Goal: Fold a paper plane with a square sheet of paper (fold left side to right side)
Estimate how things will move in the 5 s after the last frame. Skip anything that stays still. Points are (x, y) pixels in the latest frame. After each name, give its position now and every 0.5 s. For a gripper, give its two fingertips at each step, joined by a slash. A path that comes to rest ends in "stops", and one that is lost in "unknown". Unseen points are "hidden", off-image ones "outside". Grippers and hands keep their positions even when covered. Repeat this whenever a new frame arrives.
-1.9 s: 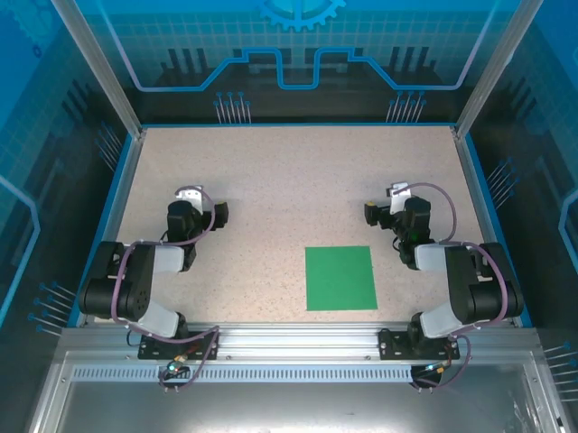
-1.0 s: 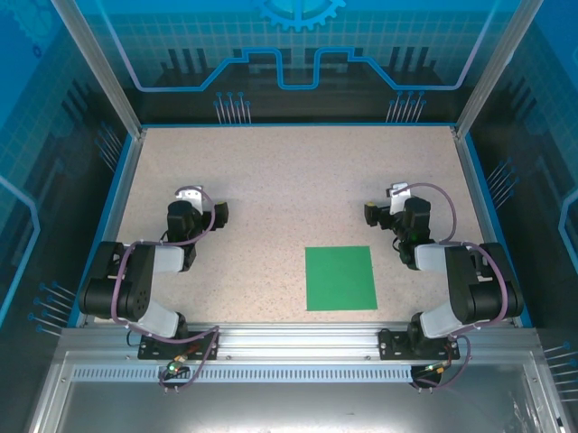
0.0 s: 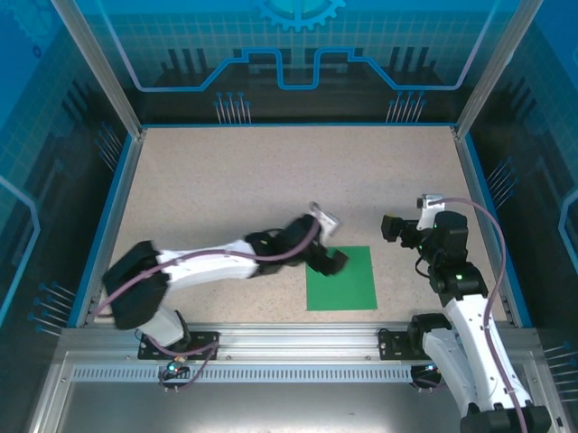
green square paper: (340, 278) (340, 278) (336, 268) (327, 256) (317, 246) (317, 246) (316, 246) (313, 242) (317, 226) (322, 199) (318, 203)
robot's left gripper: (317, 237)/(342, 256) (325, 264)/(348, 286) (327, 257)/(349, 280) (310, 229)/(331, 249) (292, 228)/(317, 243) (282, 233)/(302, 234) (285, 239)/(299, 239) (285, 241)/(297, 240) (261, 222)/(278, 217) (275, 207)/(284, 201) (299, 200)/(301, 199)
robot's right gripper: (389, 216)/(422, 216) (392, 227)/(426, 229) (393, 227)/(427, 229) (392, 227)/(425, 230) (374, 232)/(404, 238) (335, 241)/(365, 245) (319, 249)/(349, 252) (311, 248)/(323, 249) (319, 231)/(323, 232) (330, 198)/(331, 199) (322, 201)/(324, 203)

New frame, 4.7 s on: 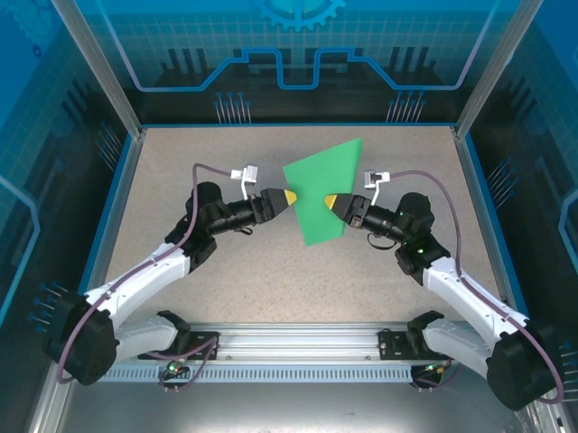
green square paper: (323, 189) (314, 212) (304, 236) (303, 235) (308, 235) (312, 236) (314, 235) stops
robot's left gripper: (288, 203)/(295, 197) (296, 204)/(296, 204) (283, 230)/(283, 230) (283, 227)/(284, 227) (295, 221)/(305, 215) (303, 227)/(312, 220) (304, 226)/(311, 220) (301, 227)/(309, 220) (297, 233)/(309, 228) (303, 236)/(313, 233) (303, 236)/(313, 233)
robot's right gripper: (326, 199)/(327, 200) (327, 202)/(338, 205) (337, 231)/(347, 232) (322, 248)/(327, 248) (324, 251)/(330, 252) (323, 241)/(333, 242) (311, 235)/(321, 239) (313, 237)/(313, 237) (327, 241)/(327, 241) (327, 238)/(335, 240) (345, 246)/(358, 248)

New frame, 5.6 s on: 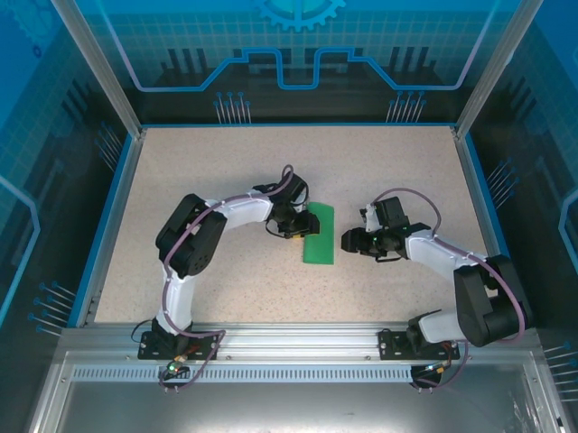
robot's left gripper: (303, 236)/(316, 234) (303, 237)/(316, 235) (303, 237)/(317, 235) (302, 237)/(317, 235) (302, 237)/(317, 235) (302, 236)/(318, 235) (312, 223)/(320, 223) (314, 238)/(319, 238) (305, 237)/(311, 236) (314, 234)/(320, 234) (315, 243)/(321, 242)
robot's right gripper: (343, 244)/(356, 247) (343, 243)/(356, 246) (343, 243)/(356, 246) (338, 242)/(342, 244) (327, 246)/(331, 247) stops

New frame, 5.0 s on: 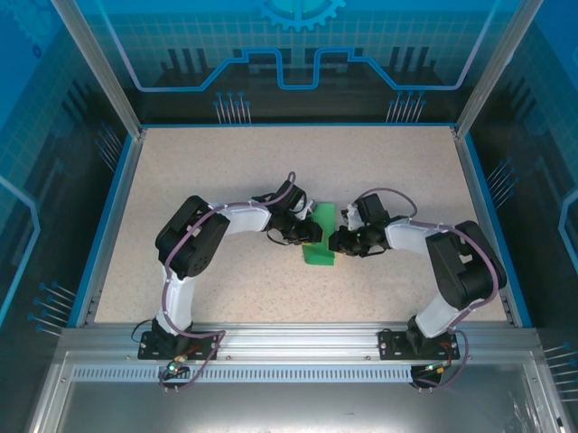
robot's left gripper: (315, 243)/(321, 242) (315, 242)/(321, 242) (315, 249)/(321, 249) (316, 268)/(322, 269) (313, 274)/(320, 274) (314, 247)/(320, 246) (313, 252)/(319, 251) (313, 252)/(319, 251) (314, 242)/(322, 241) (309, 238)/(317, 237) (308, 234)/(316, 233)
robot's right gripper: (329, 247)/(332, 249) (323, 222)/(326, 223) (322, 230)/(326, 231) (322, 231)/(325, 232) (322, 231)/(325, 232) (324, 232)/(327, 233) (323, 222)/(330, 224) (331, 259)/(334, 259) (335, 263)/(338, 264) stops

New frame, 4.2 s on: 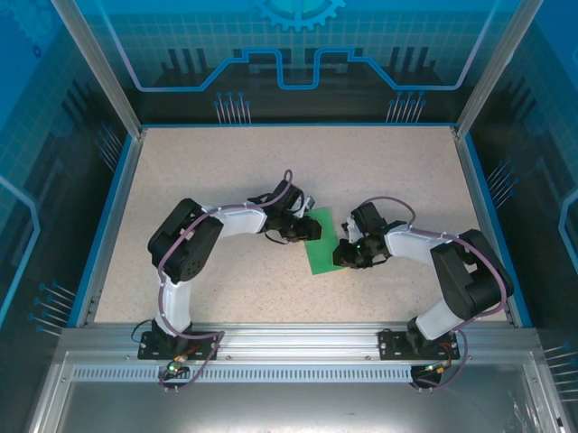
robot's left gripper: (312, 238)/(320, 237) (309, 236)/(316, 236) (305, 221)/(312, 220) (296, 205)/(305, 203) (289, 213)/(298, 210) (306, 249)/(315, 247) stops
robot's right gripper: (335, 263)/(338, 264) (335, 263)/(338, 264) (336, 263)/(338, 264) (336, 267)/(339, 268) (330, 270)/(337, 272) (344, 258)/(363, 260) (343, 263)/(365, 265) (335, 265)/(354, 270) (329, 262)/(342, 269) (328, 263)/(340, 271) (325, 260)/(336, 268)

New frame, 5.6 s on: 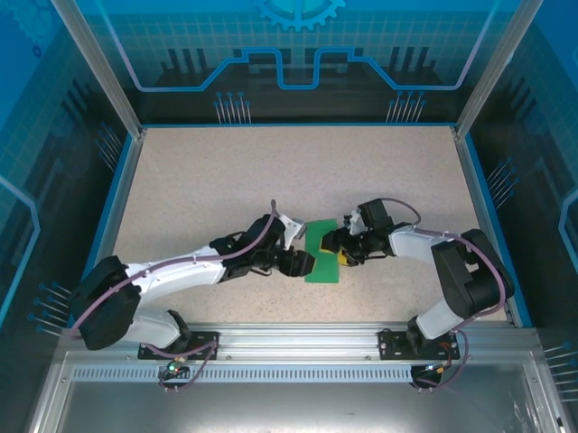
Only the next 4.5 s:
robot's left gripper: (299, 256)/(313, 263) (320, 270)/(334, 285) (324, 269)/(338, 285) (327, 269)/(342, 285) (327, 271)/(336, 281) (333, 270)/(335, 273) (331, 275)/(331, 275) (325, 269)/(325, 269) (314, 259)/(314, 259) (308, 256)/(308, 256)
robot's right gripper: (320, 249)/(331, 257) (317, 235)/(328, 244) (317, 235)/(328, 244) (317, 235)/(328, 244) (317, 235)/(328, 244) (318, 237)/(328, 245) (317, 233)/(328, 241) (323, 209)/(338, 218) (342, 248)/(349, 251) (335, 272)/(335, 272)

